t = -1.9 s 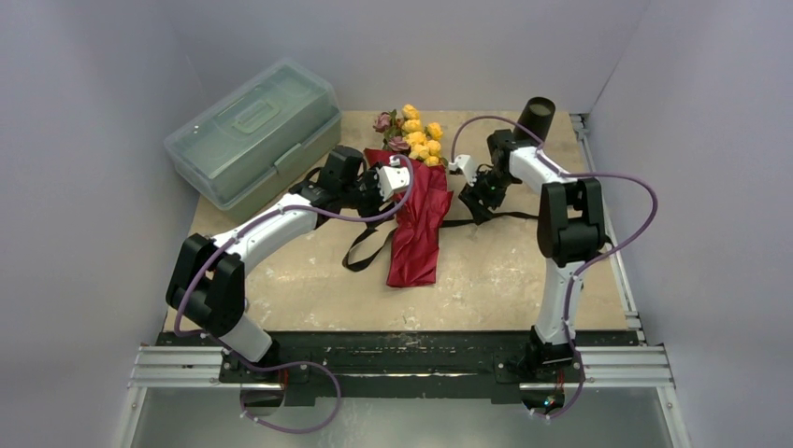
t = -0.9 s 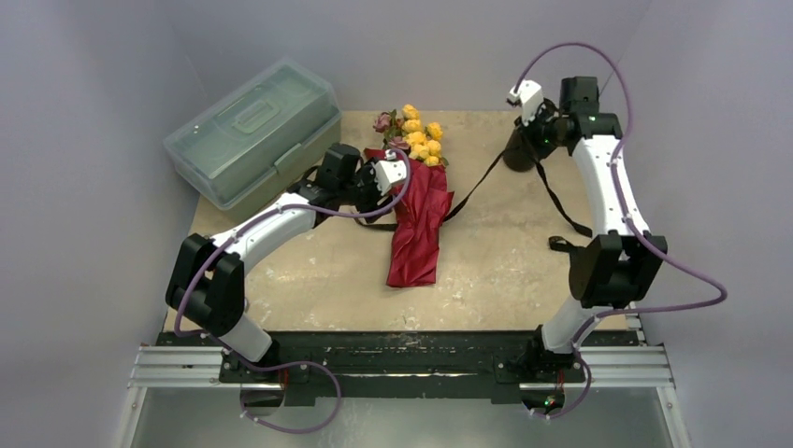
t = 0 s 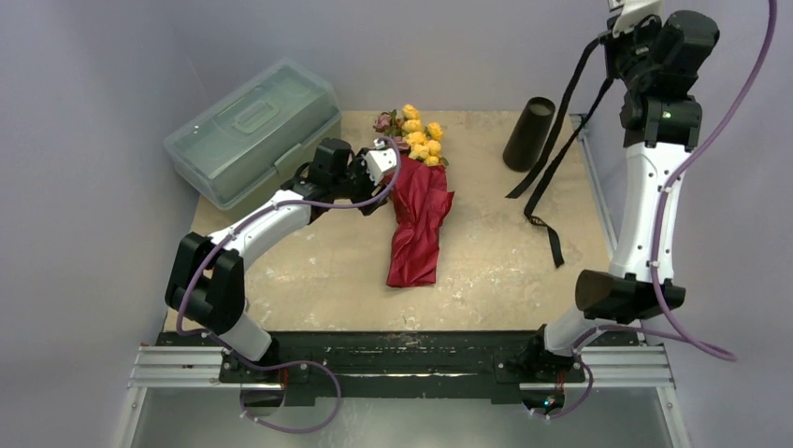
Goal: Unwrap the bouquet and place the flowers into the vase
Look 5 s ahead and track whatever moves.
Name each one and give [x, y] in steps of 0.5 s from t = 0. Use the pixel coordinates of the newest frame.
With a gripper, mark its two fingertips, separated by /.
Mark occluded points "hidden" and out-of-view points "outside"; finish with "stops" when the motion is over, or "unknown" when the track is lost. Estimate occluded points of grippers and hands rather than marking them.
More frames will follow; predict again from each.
black ribbon: [560, 149] [550, 201] [547, 213] [546, 215] [551, 196] [558, 165] stops
robot's left gripper: [375, 180]/[387, 200] [377, 181]/[389, 202] [376, 182]/[388, 202] [374, 183]/[386, 204] [367, 169]/[381, 187] [357, 160]/[373, 175] [365, 162]/[381, 177] [423, 180]/[437, 199] [448, 188]/[457, 200] [449, 186]/[450, 187] [395, 166]/[396, 167]
robot's right gripper: [616, 36]/[617, 35] [582, 157]/[583, 157] [550, 216]/[554, 213] [532, 229]/[556, 219] [550, 192]/[550, 192] [569, 114]/[572, 114] [573, 138]/[603, 136] [556, 156]/[587, 150] [532, 172]/[559, 166] [530, 172]/[555, 166] [513, 175]/[536, 167]

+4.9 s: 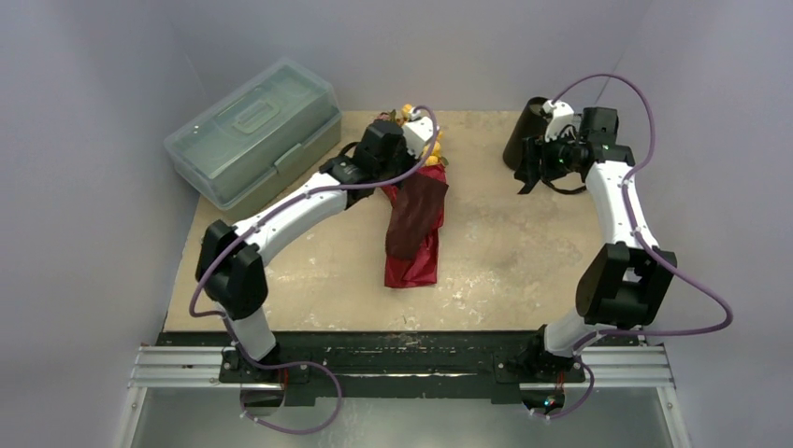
red and maroon wrapping paper: [411, 218] [398, 222] [388, 225] [381, 229] [379, 230] [378, 229] [377, 228] [377, 228] [377, 228] [374, 229] [369, 235]
robot's left gripper: [408, 167]/[409, 167] [344, 177]/[345, 178] [305, 206]/[306, 207] [297, 234]/[298, 235] [290, 224]/[295, 235] [329, 154]/[346, 177] [372, 184]/[378, 197] [358, 203]/[361, 215] [376, 197]/[378, 210] [383, 207]/[384, 217] [348, 218]/[350, 236]
robot's right gripper: [516, 175]/[540, 167] [490, 180]/[511, 171] [456, 190]/[474, 181] [441, 193]/[459, 185] [435, 192]/[452, 185] [432, 194]/[448, 188] [424, 194]/[440, 189] [425, 198]/[442, 192] [423, 203]/[442, 198] [427, 203]/[444, 199] [436, 206]/[439, 205]

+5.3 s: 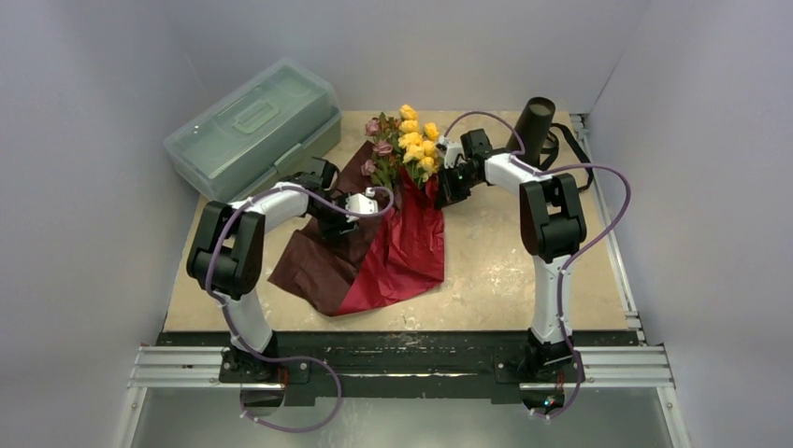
red and maroon wrapping paper: [364, 240] [360, 236] [356, 233] [356, 233] [356, 233] [356, 233] [359, 231] [374, 230] [387, 231] stops
robot's left gripper: [341, 222]/[342, 237] [328, 203]/[331, 217] [349, 179]/[360, 197] [365, 184]/[383, 188] [374, 189]/[382, 189] [377, 193]/[380, 193] [431, 178]/[431, 178] [475, 199]/[480, 200] [477, 177]/[487, 185] [399, 159]/[408, 169] [365, 190]/[374, 196]
robot's right gripper: [435, 207]/[435, 207] [427, 205]/[432, 204] [431, 188]/[449, 180] [436, 189]/[457, 178] [449, 188]/[471, 179] [453, 188]/[475, 179] [476, 174]/[499, 169] [496, 180]/[519, 175] [498, 187]/[520, 183] [495, 179]/[512, 175] [447, 224]/[456, 221]

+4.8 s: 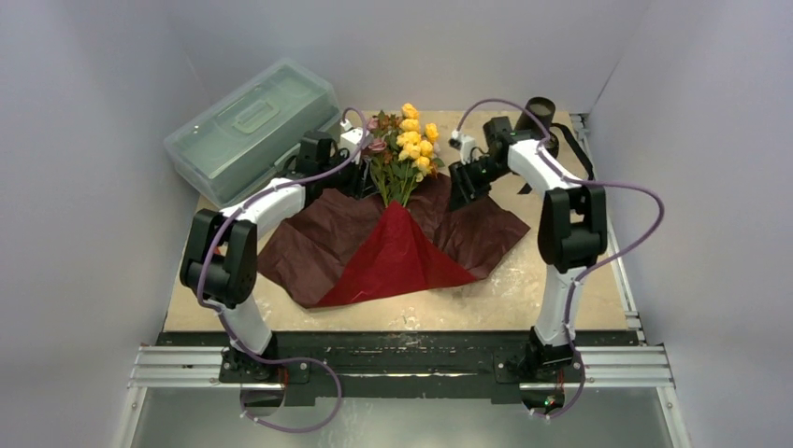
red and maroon wrapping paper: [390, 234] [392, 234] [392, 239] [396, 250] [398, 257] [398, 257] [398, 257] [398, 257] [395, 257] [385, 256] [383, 256]
dusty pink rose stem: [383, 181] [383, 181] [383, 181] [382, 180] [379, 176] [379, 176] [379, 176] [379, 176] [377, 171] [370, 158] [393, 133]
robot's left gripper: [369, 183]/[378, 189] [359, 207]/[368, 211] [361, 214]/[369, 223] [406, 270]/[405, 290] [389, 280]/[379, 307] [365, 243]/[370, 268] [354, 181]/[375, 184] [360, 188]/[379, 186] [367, 191]/[375, 190] [365, 172]/[367, 172] [372, 139]/[373, 139]
robot's right gripper: [450, 209]/[459, 205] [462, 236]/[471, 231] [490, 240]/[502, 233] [490, 240]/[502, 233] [491, 240]/[503, 233] [500, 230]/[512, 222] [488, 179]/[504, 172] [485, 177]/[501, 171] [485, 178]/[501, 172] [486, 179]/[502, 173] [483, 173]/[498, 167]

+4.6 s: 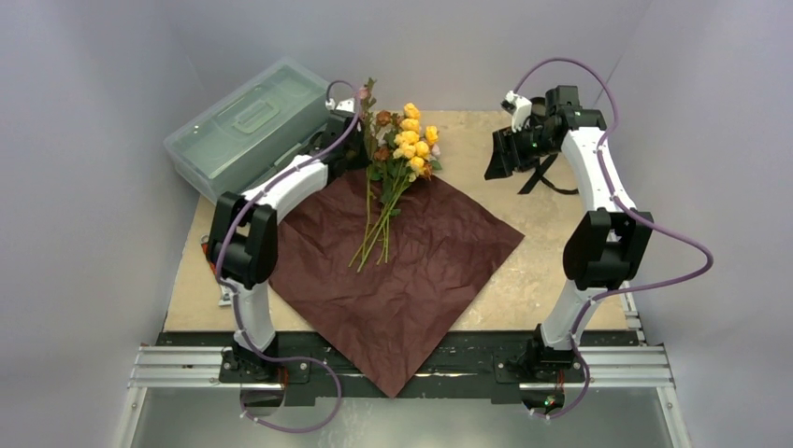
dusty pink rose stem: [368, 155] [403, 124] [438, 106] [455, 100] [480, 81] [580, 28] [620, 16] [608, 29] [579, 55] [563, 71] [570, 72]
robot's left gripper: [368, 160]/[369, 159] [382, 136]/[383, 136] [441, 130]/[441, 130] [450, 131]/[451, 133] [395, 101]/[418, 119] [355, 89]/[388, 104] [357, 98]/[388, 112] [358, 102]/[389, 116] [362, 117]/[392, 128] [359, 128]/[390, 137] [356, 145]/[382, 149]
robot's right gripper: [486, 176]/[501, 170] [478, 167]/[494, 161] [452, 116]/[461, 102] [451, 103]/[452, 101] [480, 82]/[480, 81] [594, 8]/[597, 8] outside [624, 13]/[629, 14] [578, 46]/[581, 46] [556, 62]/[582, 68] [572, 41]/[609, 47]

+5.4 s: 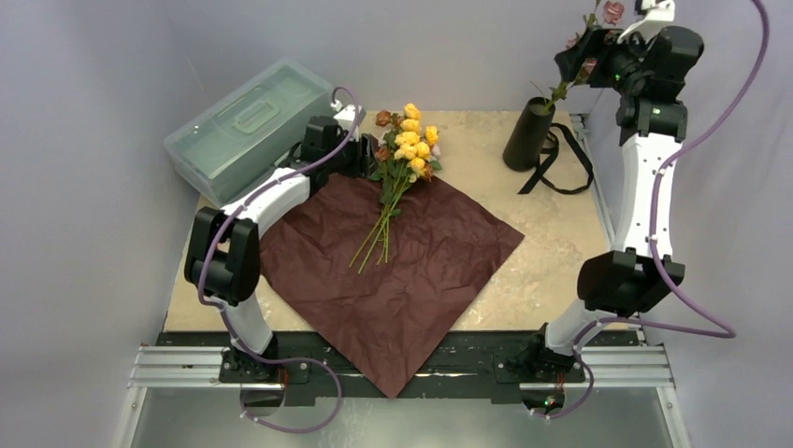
yellow rose stem: [399, 177] [399, 177] [399, 176] [401, 169] [404, 153] [417, 126] [432, 120] [462, 101] [512, 65] [562, 29] [592, 6]
robot's left gripper: [365, 163]/[379, 166] [387, 193]/[397, 197] [389, 194]/[392, 195] [394, 179]/[395, 179] [399, 167]/[400, 167] [414, 140]/[415, 140] [433, 142]/[434, 143] [438, 140]/[438, 140] [418, 127]/[433, 137] [399, 120]/[419, 131] [396, 118]/[417, 130]
robot's right gripper: [558, 56]/[596, 56] [520, 99]/[552, 98] [518, 101]/[549, 100] [516, 98]/[547, 95] [492, 126]/[514, 127] [453, 136]/[466, 139] [439, 117]/[442, 123] [440, 112]/[440, 113] [458, 102]/[458, 102] [539, 33]/[539, 32] outside

